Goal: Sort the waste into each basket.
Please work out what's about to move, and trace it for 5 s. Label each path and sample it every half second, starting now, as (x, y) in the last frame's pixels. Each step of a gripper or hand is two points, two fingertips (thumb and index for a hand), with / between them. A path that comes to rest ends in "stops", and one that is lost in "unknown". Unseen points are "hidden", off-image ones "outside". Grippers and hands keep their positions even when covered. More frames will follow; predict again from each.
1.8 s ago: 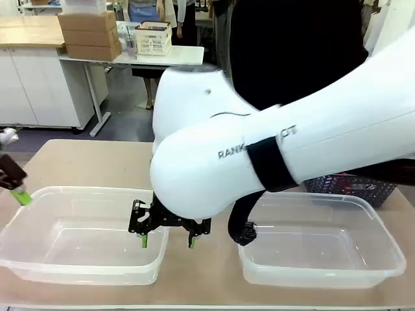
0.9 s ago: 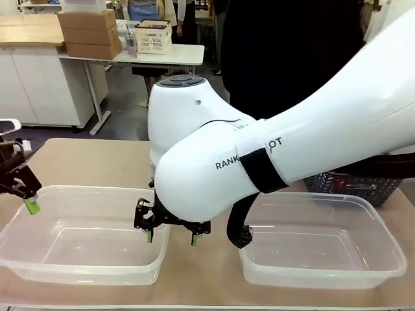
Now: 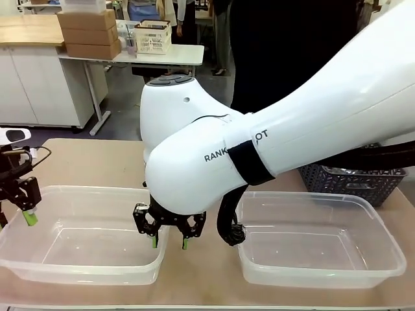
clear plastic bin: (82, 235) (82, 233) (86, 225) (91, 210) (101, 176) (121, 173) (197, 161) (211, 161) (211, 165) stops
crushed red can: hidden hidden hidden (337, 160) (335, 157) (332, 154) (333, 152) hidden hidden hidden hidden
crushed black can: hidden hidden hidden hidden (337, 147) hidden hidden hidden hidden (330, 141) hidden
dented red can: hidden (337, 177) (337, 177) (337, 177) (337, 176) (337, 173) (336, 172) (335, 171) (333, 168) stops
hand on the left: outside outside outside outside (342, 156)/(343, 167) (334, 143)/(326, 158) (330, 141)/(322, 155) (322, 135)/(316, 148) (313, 128)/(309, 141) (307, 124)/(305, 136) outside
hand on the right: outside outside outside (332, 142)/(351, 151) (328, 129)/(339, 145) (335, 135)/(347, 151) (336, 136)/(347, 146) (333, 137)/(347, 146) (329, 138)/(347, 146) (325, 138)/(342, 148) outside
robot's left gripper: (24, 227)/(13, 230) (25, 229)/(17, 231) (25, 229)/(23, 229) (26, 203)/(25, 204) (32, 174)/(30, 175) (51, 163)/(50, 163) (137, 142)/(136, 143) (147, 149)/(145, 149) (140, 161)/(138, 161) stops
robot's right gripper: (174, 248)/(166, 247) (171, 247)/(162, 246) (166, 245)/(164, 245) (189, 212)/(187, 212) (197, 187)/(195, 187) (210, 172)/(208, 172) (280, 170)/(278, 170) (287, 180)/(285, 180) (282, 177)/(280, 176) stops

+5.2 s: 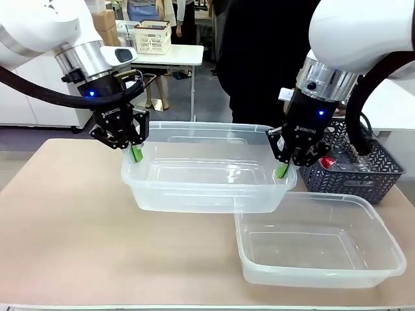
clear plastic bin: (209, 167) (209, 167) (209, 167) (209, 167) (209, 167) (209, 167) (209, 167) (209, 167) (209, 167) (209, 167) (209, 155)
crushed red can: hidden (228, 80) (195, 129) (169, 168) (169, 167) (169, 168) (167, 171) (167, 171) (167, 171) (167, 171) (169, 160)
crushed black can: hidden hidden hidden hidden hidden (215, 152) (215, 169) (215, 170) (215, 170) (216, 170) (215, 159)
dented red can: (331, 167) (331, 167) (331, 167) (331, 167) (330, 166) (330, 165) hidden (213, 160) (219, 170) (229, 187) (232, 181)
hand on the left: outside (225, 66)/(217, 95) (260, 72)/(257, 92) (280, 83)/(281, 96) (243, 115)/(235, 129) (243, 122)/(233, 136) (299, 91)/(298, 108) (250, 118)/(243, 131) (225, 119)/(221, 133) (216, 103)/(222, 120) (187, 97)/(201, 118)
hand on the right: outside (321, 134)/(327, 144) (318, 116)/(327, 127) (316, 107)/(329, 119) (319, 136)/(337, 146) (321, 154)/(341, 163) outside outside outside outside (275, 104)/(276, 127)

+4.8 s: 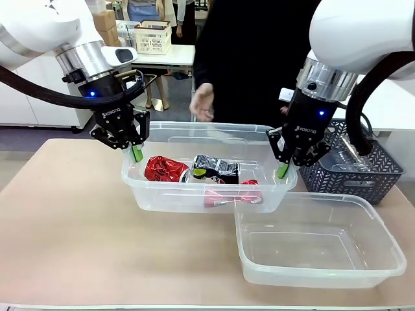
clear plastic bin: (209, 167) (209, 138) (212, 118) (213, 121) (213, 119) (215, 121) (216, 122) (215, 122) (213, 123) (207, 121) (202, 119)
crushed red can: (167, 171) (172, 144) (180, 125) (181, 128) (181, 127) (183, 128) (184, 129) (183, 130) (181, 130) (176, 128) (172, 126)
crushed black can: (216, 170) (214, 143) (218, 122) (219, 124) (219, 122) (219, 123) (221, 125) (220, 125) (218, 125) (212, 123) (208, 122)
dented red can: (233, 194) (231, 162) (231, 137) (231, 138) (231, 137) (233, 139) (234, 140) (233, 141) (231, 142) (225, 139) (220, 137)
hand on the left: (197, 102)/(213, 117) (171, 90)/(184, 120) (167, 86)/(178, 113) (167, 85)/(179, 115) (168, 84)/(179, 115) (169, 84)/(180, 115) (170, 87)/(181, 117) (169, 88)/(181, 118) (167, 88)/(179, 118) (160, 87)/(174, 116) (157, 85)/(171, 114)
hand on the right: (283, 110)/(287, 128) (264, 96)/(258, 125) (257, 87)/(241, 115) (257, 89)/(241, 118) (257, 87)/(241, 117) (255, 89)/(240, 117) (255, 90)/(240, 118) (254, 90)/(239, 119) (252, 90)/(236, 119) (246, 88)/(231, 116) (243, 88)/(227, 116)
robot's left gripper: (141, 161)/(139, 161) (145, 143)/(144, 144) (160, 114)/(158, 115) (160, 115)/(158, 115) (160, 115)/(158, 116) (170, 108)/(146, 115) (161, 102)/(140, 109) (159, 107)/(130, 117) (160, 105)/(131, 115) (113, 109)/(76, 117) (106, 120)/(68, 127)
robot's right gripper: (283, 178)/(280, 177) (279, 161)/(277, 161) (273, 124)/(271, 124) (272, 124)/(270, 124) (273, 124)/(271, 124) (289, 117)/(262, 113) (288, 114)/(266, 107) (292, 118)/(263, 107) (291, 117)/(262, 106) (353, 114)/(314, 103) (369, 128)/(327, 117)

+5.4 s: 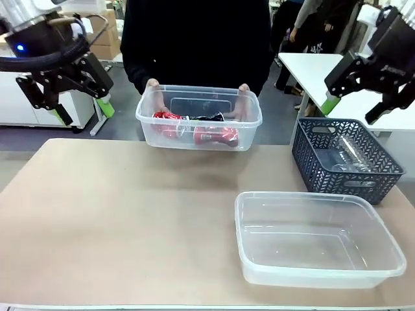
clear plastic bin: (198, 118) (159, 102) (125, 108) (96, 127) (66, 147) (54, 155) stops
crushed red can: (169, 124) (139, 110) (110, 116) (82, 135) (54, 154) (43, 161) stops
crushed black can: (206, 121) (157, 104) (126, 108) (107, 128) (88, 148) (80, 155) stops
dented red can: (216, 136) (168, 104) (136, 102) (116, 119) (95, 136) (87, 143) stops
small plastic bottle with blue cap: (350, 178) (350, 178) (350, 178) (350, 178) (350, 178) (350, 178) (350, 178) (349, 177) (347, 176) (332, 168) (329, 168)
hand on the left: (155, 84)/(169, 112) (124, 66)/(126, 85) outside outside outside outside outside outside (328, 155)/(322, 165) (334, 144)/(336, 164) (339, 153)/(336, 166)
hand on the right: (241, 88)/(225, 115) (203, 83)/(187, 126) (201, 92)/(189, 132) (223, 111)/(217, 137) (245, 130)/(245, 141) (260, 131)/(262, 137) (276, 114)/(278, 122) (303, 121)/(307, 129) (338, 144)/(345, 152) (334, 142)/(347, 157) (335, 133)/(348, 153)
robot's left gripper: (108, 116)/(71, 124) (108, 116)/(71, 124) (213, 159)/(169, 160) (270, 185)/(223, 184) (255, 232)/(210, 227) (259, 272)/(218, 267) (267, 252)/(225, 250) (267, 251)/(226, 249) (260, 242)/(226, 241) (255, 246)/(230, 246) (243, 250)/(239, 250)
robot's right gripper: (365, 123)/(324, 112) (365, 123)/(324, 112) outside outside outside/(413, 194) (396, 220)/(355, 218) (404, 218)/(360, 210) (405, 228)/(362, 220) (393, 246)/(354, 238) (385, 234)/(361, 230) (378, 237)/(373, 236)

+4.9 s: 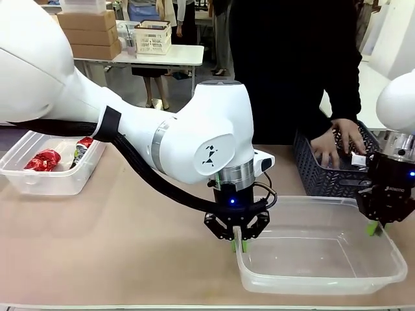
clear plastic bin: (316, 246) (318, 244) (294, 191) (260, 164) (262, 157) (222, 134) (214, 135) stops
large clear plastic bottle: (348, 157) (348, 159) (347, 159) (347, 159) (344, 159) (345, 158) (347, 152) (344, 124) (261, 86) (206, 86) (214, 131)
small plastic bottle with blue cap: (330, 168) (326, 164) hidden hidden hidden (318, 163) (318, 163) (318, 163) (318, 163) (318, 157) hidden
hand on the left: (338, 156)/(336, 169) (344, 141)/(335, 155) (342, 148)/(332, 160) (338, 143)/(329, 157) (337, 144)/(327, 156) (341, 142)/(328, 158) (354, 141)/(339, 161) (345, 104)/(340, 134) (266, 78)/(252, 96) (222, 81)/(204, 89) (243, 75)/(240, 94)
hand on the right: (334, 133)/(347, 153) (340, 134)/(353, 152) (339, 134)/(353, 150) (341, 137)/(358, 154) (346, 134)/(357, 141) (337, 133)/(353, 150) (339, 128)/(355, 144) (339, 99)/(355, 113) (326, 111)/(328, 128) (305, 134)/(322, 154) (304, 103)/(313, 114)
robot's left gripper: (245, 250)/(238, 250) (240, 247)/(239, 247) (206, 209)/(204, 209) (166, 165)/(164, 165) (172, 168)/(170, 169) (147, 130)/(146, 130) (150, 139)/(148, 139) stops
robot's right gripper: (379, 237)/(371, 236) (379, 236)/(376, 235) (381, 192)/(377, 192) (323, 143)/(321, 142) (331, 140)/(328, 140) (275, 126)/(273, 125) stops

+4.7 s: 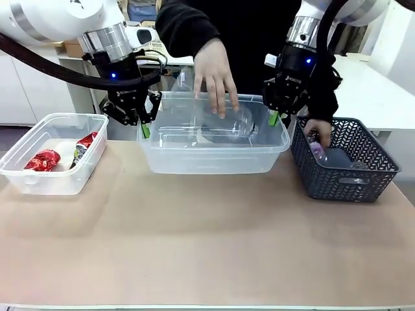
clear plastic bin: (213, 133) (213, 133) (213, 133) (213, 133) (213, 133) (213, 133) (213, 133) (213, 133) (213, 133) (213, 125) (213, 118)
large clear plastic bottle: (213, 117) (215, 140) (215, 141) (215, 141) (215, 141) (215, 141) (215, 141) (215, 141) (215, 141) (215, 133) (215, 126)
small plastic bottle with blue cap: (317, 151) hidden hidden (192, 127) (196, 134) (196, 134) (196, 134) (195, 134) (195, 134) (196, 126) (198, 119)
crumpled clear plastic bottle: (355, 172) (355, 172) (355, 172) (355, 172) (315, 130) (241, 89) (231, 114) (244, 121) (244, 121) (240, 114) (238, 108)
hand on the left: (237, 109)/(222, 117) (247, 52)/(252, 80) (221, 70)/(217, 93) (195, 87)/(182, 107) (228, 69)/(224, 86) (243, 80)/(232, 100) (210, 95)/(215, 91) (185, 89)/(176, 111) (162, 86)/(176, 124) (165, 84)/(178, 118) (167, 83)/(181, 113)
hand on the right: (305, 134)/(324, 147) (303, 83)/(306, 93) (319, 124)/(336, 131) (336, 166)/(366, 170) (308, 129)/(325, 136) (255, 75)/(268, 86) outside (256, 91)/(254, 113) (256, 89)/(250, 126) (253, 87)/(247, 117) (250, 85)/(245, 110)
robot's left gripper: (148, 136)/(147, 137) (148, 137)/(147, 137) (148, 137)/(147, 137) (148, 137)/(147, 137) (148, 137)/(147, 137) (148, 137)/(147, 137) (148, 137)/(147, 137) (148, 137)/(147, 137) (148, 137)/(147, 137) (154, 121)/(152, 121) (159, 120)/(158, 121)
robot's right gripper: (274, 126)/(271, 126) (274, 126)/(271, 126) (273, 126)/(271, 126) (273, 126)/(271, 126) (273, 126)/(271, 126) (273, 126)/(271, 126) (273, 126)/(271, 126) (273, 126)/(271, 126) (274, 127)/(271, 126) (268, 111)/(266, 110) (264, 111)/(262, 110)

